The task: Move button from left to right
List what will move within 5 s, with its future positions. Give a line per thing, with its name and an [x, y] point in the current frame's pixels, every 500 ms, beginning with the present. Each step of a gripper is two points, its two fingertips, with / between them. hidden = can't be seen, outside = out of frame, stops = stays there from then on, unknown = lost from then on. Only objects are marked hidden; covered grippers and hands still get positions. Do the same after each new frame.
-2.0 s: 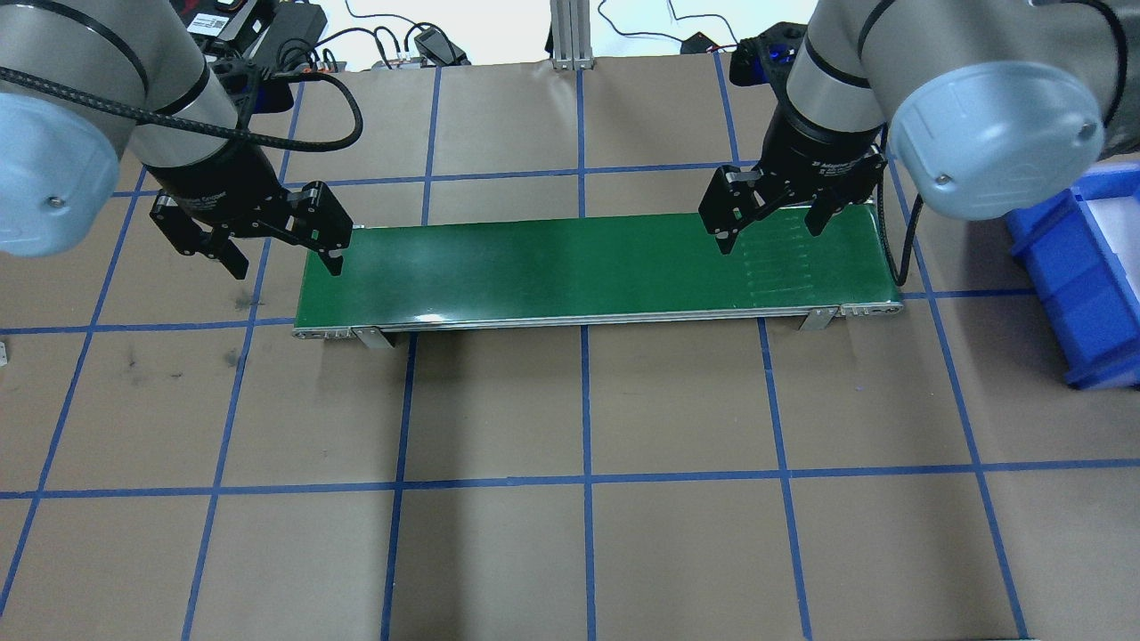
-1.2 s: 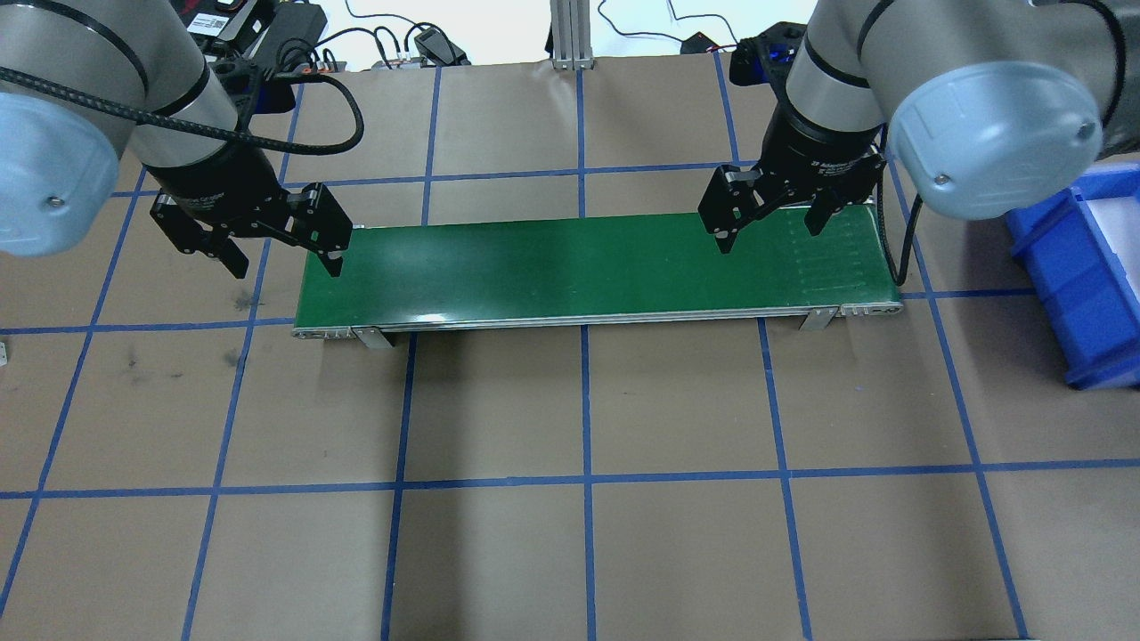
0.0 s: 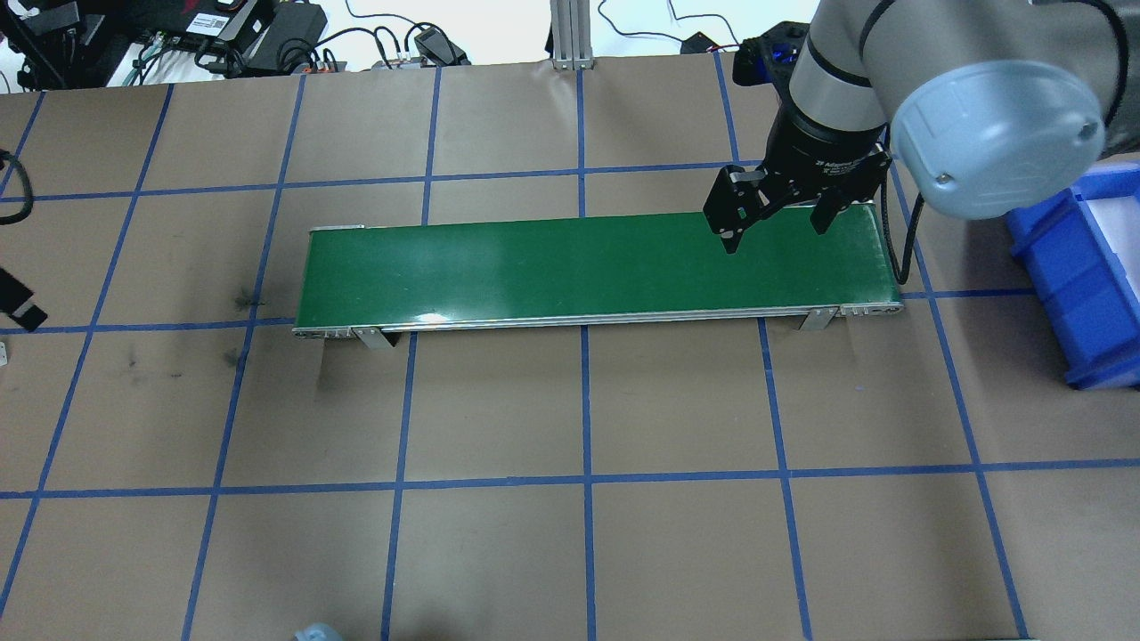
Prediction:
robot's left gripper: outside/[26, 323] outside outside outside outside outside outside outside outside outside outside

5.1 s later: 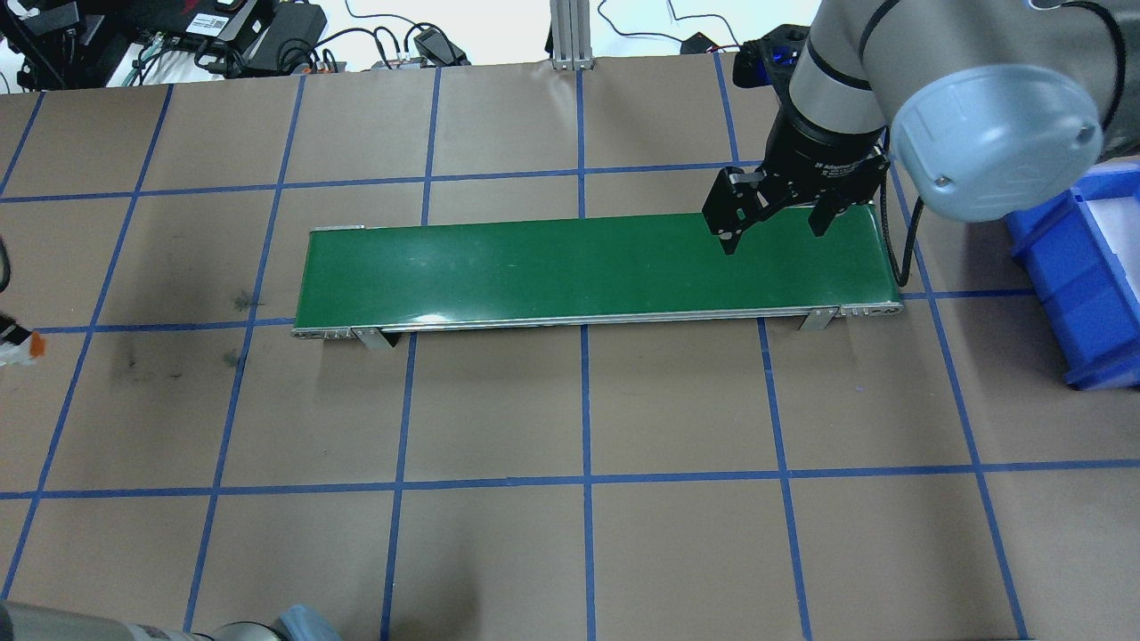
green push button: [14, 347] [189, 282] [301, 262] [345, 267] [355, 267] [356, 269] [357, 272] [351, 269] [357, 264] [364, 264] [390, 265]
robot's left gripper: [13, 328]/[13, 328] [194, 258]/[194, 258] [315, 246]/[315, 246] [351, 255]/[351, 255] [357, 255]/[357, 255] [359, 257]/[359, 257] [357, 260]/[357, 260] [347, 261]/[348, 262] [358, 248]/[365, 254] [341, 229]/[384, 266] [337, 232]/[382, 268]
robot's right gripper: [727, 246]/[812, 230] [726, 241]/[811, 226] [726, 233]/[811, 217] [730, 217]/[816, 201] [725, 224]/[809, 209] [751, 254]/[836, 235] [752, 238]/[836, 219] [749, 213]/[833, 194] [751, 211]/[837, 192] [754, 221]/[840, 201] [755, 224]/[839, 204]

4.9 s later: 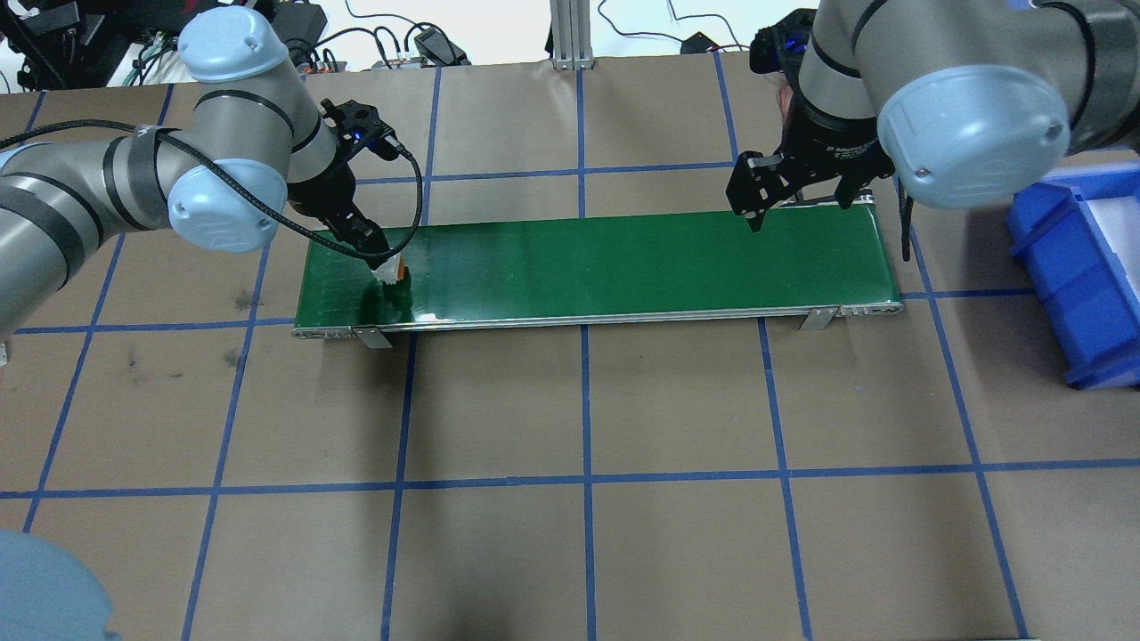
green push button: [387, 265] [422, 262] [457, 260] [494, 259] [526, 257] [561, 255] [597, 253] [629, 251] [663, 251] [694, 249] [727, 248]
robot's left gripper: [338, 229]/[382, 266] [322, 245]/[370, 282] [284, 221]/[362, 226] [197, 151]/[298, 144] [183, 111]/[285, 106] [212, 122]/[306, 118] [207, 119]/[301, 116] [200, 120]/[294, 117] [192, 121]/[287, 118] [182, 125]/[280, 121] [190, 156]/[287, 152]
robot's right gripper: [754, 224]/[839, 204] [755, 241]/[836, 220] [725, 240]/[805, 222] [721, 225]/[792, 200] [716, 240]/[787, 225] [752, 238]/[819, 238] [713, 230]/[769, 240] [691, 213]/[742, 226] [680, 207]/[730, 224] [678, 212]/[730, 230] [710, 249]/[729, 254]

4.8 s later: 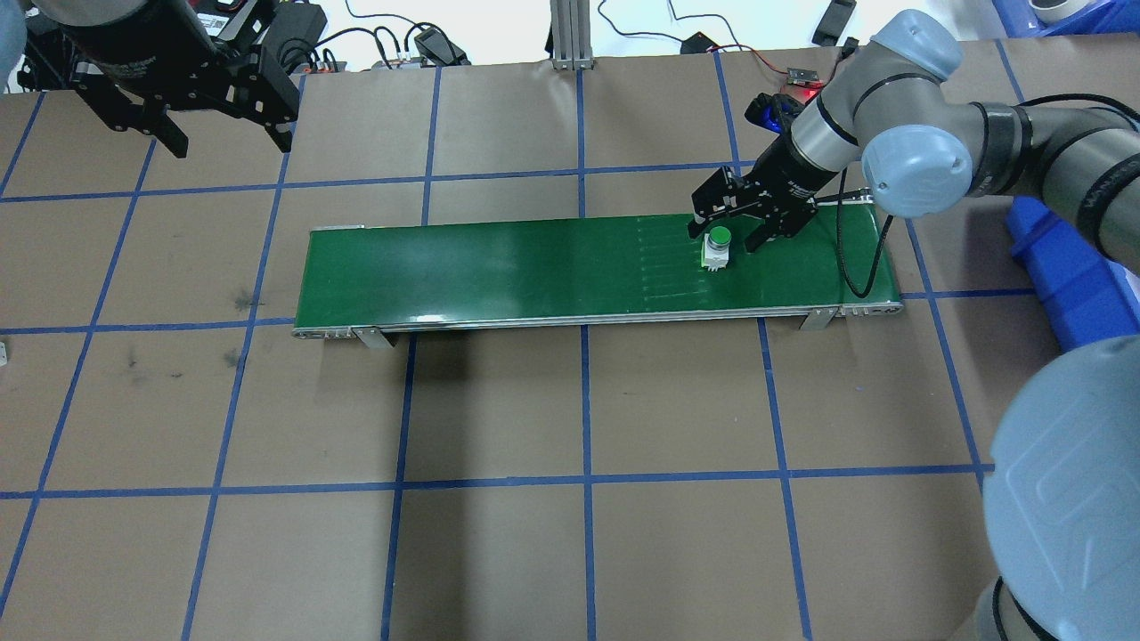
green push button: [716, 247] [748, 249] [775, 235] [865, 201] [1035, 173] [1131, 195] [1138, 227] [1133, 244] [1133, 250] stops
robot's left gripper: [187, 149]/[284, 145] [192, 173]/[289, 169] [192, 186]/[288, 182] [192, 185]/[288, 181] [194, 186]/[290, 183] [195, 188]/[291, 184] [196, 189]/[292, 185] [196, 189]/[292, 185] [158, 195]/[253, 184] [145, 197]/[240, 179] [185, 198]/[279, 174]
robot's right gripper: [691, 232]/[745, 247] [748, 267]/[748, 267] [765, 260]/[765, 260] [826, 220]/[826, 220] [1042, 180]/[1042, 180] outside outside [1105, 272]/[1125, 269] [1100, 277]/outside [1102, 278]/outside outside

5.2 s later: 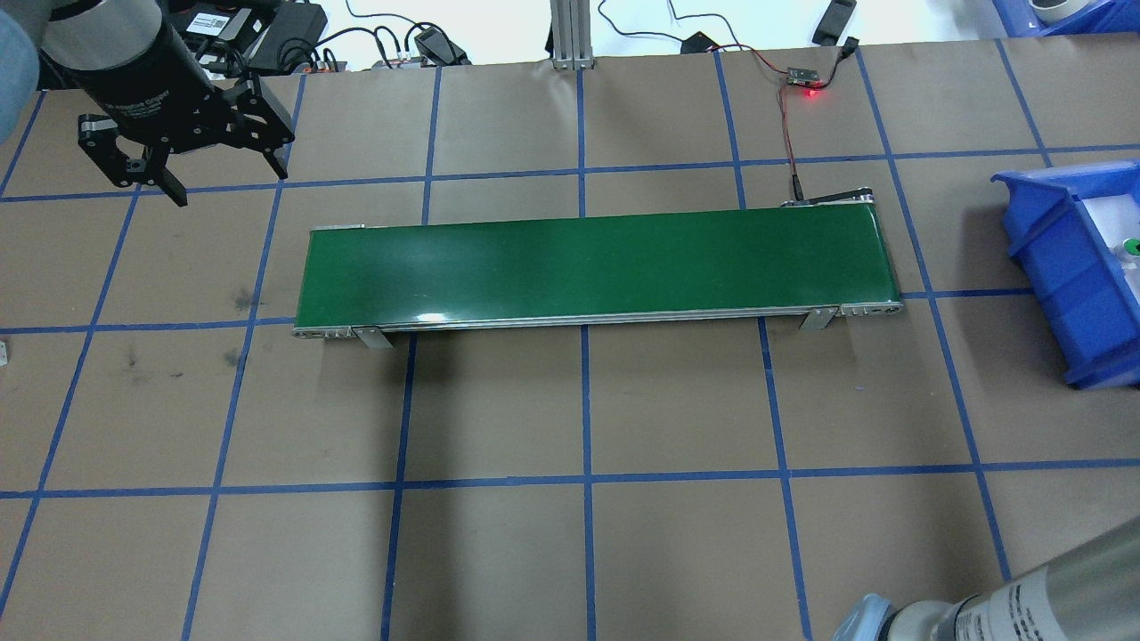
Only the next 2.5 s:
robot's right gripper: outside [1021, 197]/[1115, 188] [801, 197]/[897, 190] [757, 205]/[852, 195] [726, 188]/[819, 184] [736, 196]/[829, 189]

